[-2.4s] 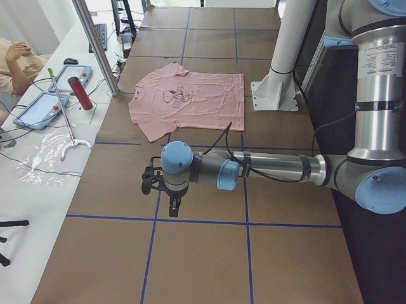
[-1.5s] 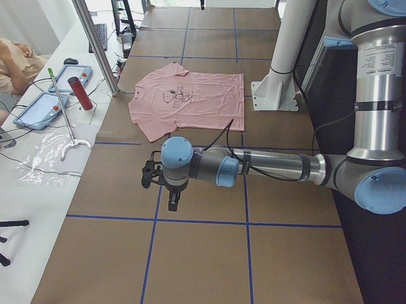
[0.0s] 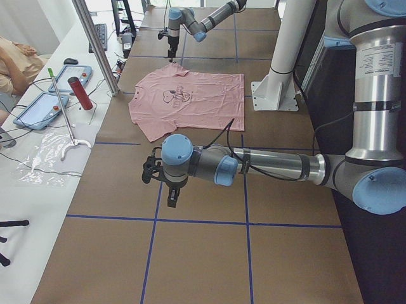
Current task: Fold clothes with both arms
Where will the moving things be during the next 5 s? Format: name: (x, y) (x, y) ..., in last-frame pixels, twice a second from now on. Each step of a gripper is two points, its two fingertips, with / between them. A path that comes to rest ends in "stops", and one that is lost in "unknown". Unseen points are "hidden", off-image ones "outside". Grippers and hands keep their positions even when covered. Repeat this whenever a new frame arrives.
robot's left gripper: (173, 202)/(178, 180) (174, 201)/(179, 179) (174, 200)/(179, 178) (174, 199)/(180, 177) (175, 199)/(180, 177) (176, 191)/(181, 170) (168, 169)/(175, 149) (163, 140)/(166, 123) (156, 135)/(159, 121) (150, 144)/(154, 133) (150, 145)/(153, 137)
robot's right gripper: (172, 64)/(175, 59) (173, 65)/(175, 62) (174, 64)/(174, 64) (171, 66)/(171, 66) (169, 77)/(169, 77) (165, 81)/(167, 78) (163, 73)/(168, 68) (170, 53)/(175, 50) (178, 45)/(182, 42) stops

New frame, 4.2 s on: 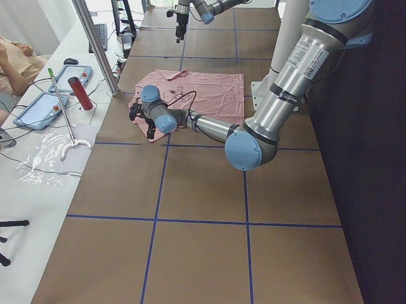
robot's left gripper: (152, 140)/(156, 127) (150, 145)/(153, 136) (151, 143)/(152, 138) (150, 127)/(151, 127) (157, 111)/(157, 111) (153, 112)/(153, 112) (153, 111)/(154, 104) (157, 108)/(158, 98) (166, 109)/(167, 99) stops
robot's right gripper: (179, 45)/(183, 42) (179, 45)/(183, 42) (179, 44)/(183, 42) (179, 44)/(182, 42) (179, 45)/(183, 42) (179, 46)/(182, 43) (178, 46)/(182, 43) (179, 47)/(182, 44) (192, 51)/(196, 48) (212, 58)/(217, 54) (223, 64)/(227, 61)

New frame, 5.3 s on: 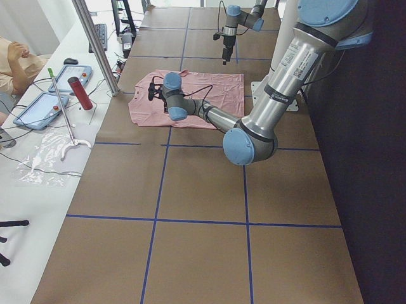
robot's left gripper: (166, 111)/(168, 100) (167, 107)/(168, 96) (167, 106)/(169, 94) (168, 106)/(169, 94) (168, 107)/(170, 94) (169, 107)/(170, 95) (169, 107)/(170, 95) (199, 118)/(196, 106) (232, 129)/(227, 118) (243, 130)/(239, 121) (245, 131)/(241, 123)
robot's right gripper: (225, 66)/(229, 63) (224, 66)/(228, 63) (228, 68)/(233, 65) (237, 75)/(244, 71) (241, 77)/(246, 73) (242, 77)/(244, 76) (241, 76)/(242, 75) (241, 73)/(241, 73) stops

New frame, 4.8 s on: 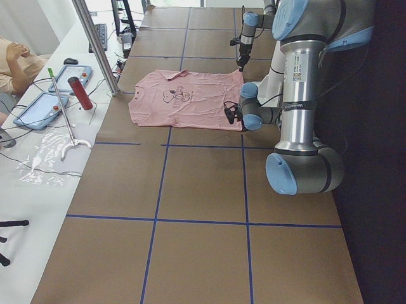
pink t-shirt: (188, 100) (188, 100) (188, 100) (189, 100) (192, 99) (195, 98) (195, 97) (187, 98) (183, 98) (181, 99) (179, 99)
robot's left gripper: (245, 131)/(241, 122) (245, 132)/(241, 124) (245, 133)/(242, 127) (244, 129)/(243, 129) (246, 120)/(246, 120) (261, 101)/(261, 101) (237, 98)/(237, 98) (197, 106)/(197, 106) (174, 112)/(174, 112) (164, 120)/(164, 119) (163, 122)/(163, 121)
robot's right gripper: (241, 72)/(241, 72) (241, 72)/(241, 72) (241, 72)/(241, 72) (241, 72)/(241, 72) (242, 68)/(242, 68) (246, 55)/(246, 55) (222, 58)/(222, 58) (191, 63)/(191, 63) (170, 63)/(170, 63) (163, 69)/(163, 69) (162, 71)/(162, 71)

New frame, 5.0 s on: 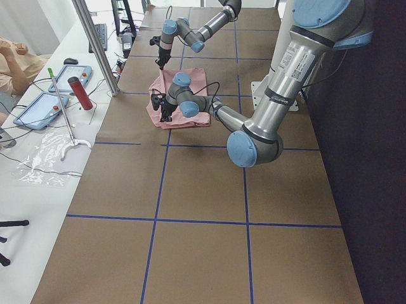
pink t-shirt: (179, 99) (179, 99) (179, 99) (179, 99) (179, 99) (179, 99) (181, 98) (185, 95) (191, 92) (215, 85) (219, 85)
robot's left gripper: (163, 122)/(163, 121) (162, 121)/(162, 120) (162, 121)/(161, 118) (162, 121)/(161, 118) (162, 121)/(161, 118) (162, 121)/(161, 118) (162, 122)/(161, 118) (162, 122)/(161, 119) (162, 121)/(161, 118) (168, 113)/(167, 109) (188, 107)/(187, 103)
robot's right gripper: (162, 71)/(162, 71) (160, 73)/(162, 72) (159, 72)/(165, 69) (181, 68)/(187, 65) (196, 70)/(202, 67) (200, 73)/(205, 70) (202, 73)/(204, 71) (203, 72)/(203, 72) (218, 66)/(218, 66) (248, 65)/(248, 65) (254, 65)/(256, 62)

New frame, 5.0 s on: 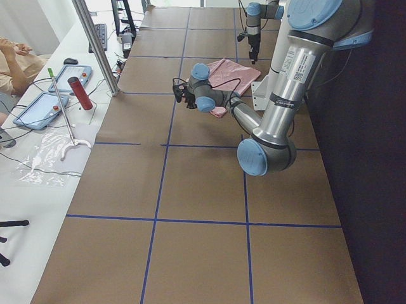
pink t-shirt: (219, 85) (219, 85) (219, 85) (219, 85) (218, 85) (214, 87) (206, 91) (198, 95) (192, 97) stops
robot's left gripper: (190, 107)/(188, 103) (217, 113)/(214, 108) (224, 116)/(220, 110) (224, 116)/(220, 112) (220, 114)/(220, 114) (212, 114)/(212, 113) (182, 109)/(182, 109) (156, 109)/(155, 109) (147, 110)/(147, 108) (157, 110)/(155, 106) (159, 108)/(157, 103)
robot's right gripper: (253, 65)/(255, 62) (229, 56)/(235, 52) (220, 57)/(227, 54) (219, 57)/(226, 54) (219, 58)/(226, 55) (219, 58)/(226, 55) (218, 57)/(225, 54) (217, 56)/(224, 54) (216, 57)/(223, 55) (214, 68)/(221, 65) (218, 81)/(226, 78)

